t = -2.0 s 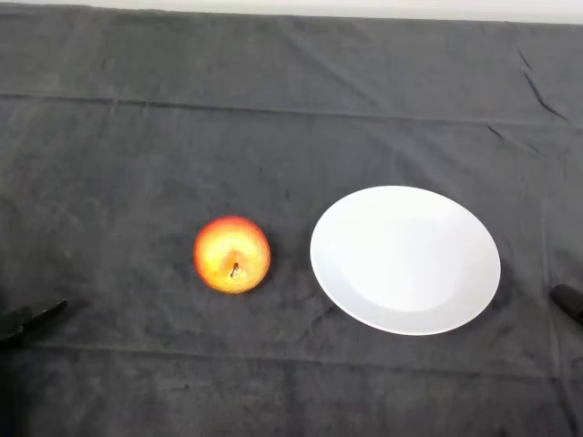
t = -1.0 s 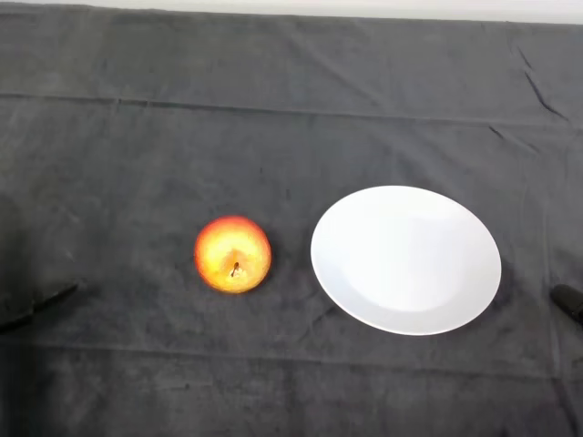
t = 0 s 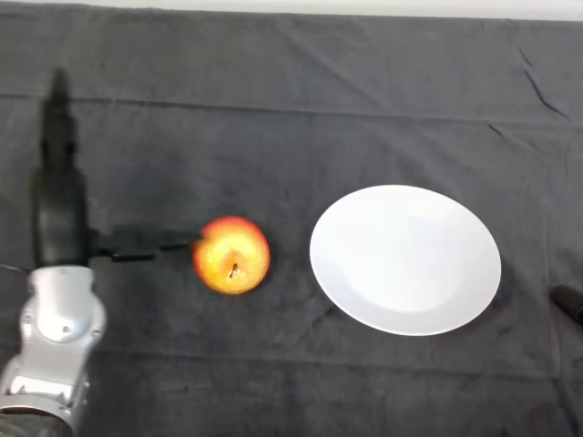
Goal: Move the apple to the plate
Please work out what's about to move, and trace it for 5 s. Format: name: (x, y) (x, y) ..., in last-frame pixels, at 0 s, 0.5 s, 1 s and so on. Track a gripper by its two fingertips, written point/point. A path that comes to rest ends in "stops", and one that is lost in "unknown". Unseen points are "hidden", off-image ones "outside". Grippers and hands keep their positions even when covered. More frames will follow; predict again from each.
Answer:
red and yellow apple: (232, 254) (232, 254) (235, 255) (243, 245) (247, 244) (275, 214) (333, 213) (380, 232) (411, 273) (417, 292) (438, 269)
left gripper: (205, 238)/(60, 69) (273, 280)/(184, 98) (294, 305)/(231, 124) (296, 279)/(291, 203) (300, 280)/(296, 209) (322, 253)/(327, 177) (378, 259)/(393, 180) (420, 282)/(445, 202) (446, 328)/(480, 250) (448, 352)/(490, 273) (426, 376)/(480, 185)

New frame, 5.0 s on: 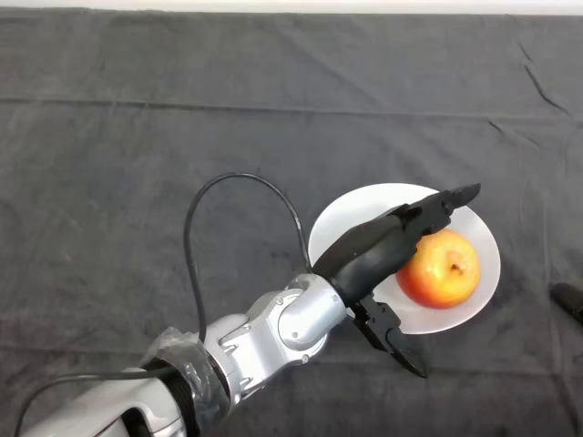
red and yellow apple: (438, 269) (443, 246) (435, 259) (420, 242) (405, 220) (381, 229) (415, 228) (401, 226) (404, 231) (414, 225) (403, 234)
left gripper: (426, 376)/(480, 185) (408, 360)/(455, 167) (369, 268)/(358, 62) (297, 213)/(220, 4) (188, 192)/(34, 0) (56, 199)/(0, 27) outside outside outside outside outside

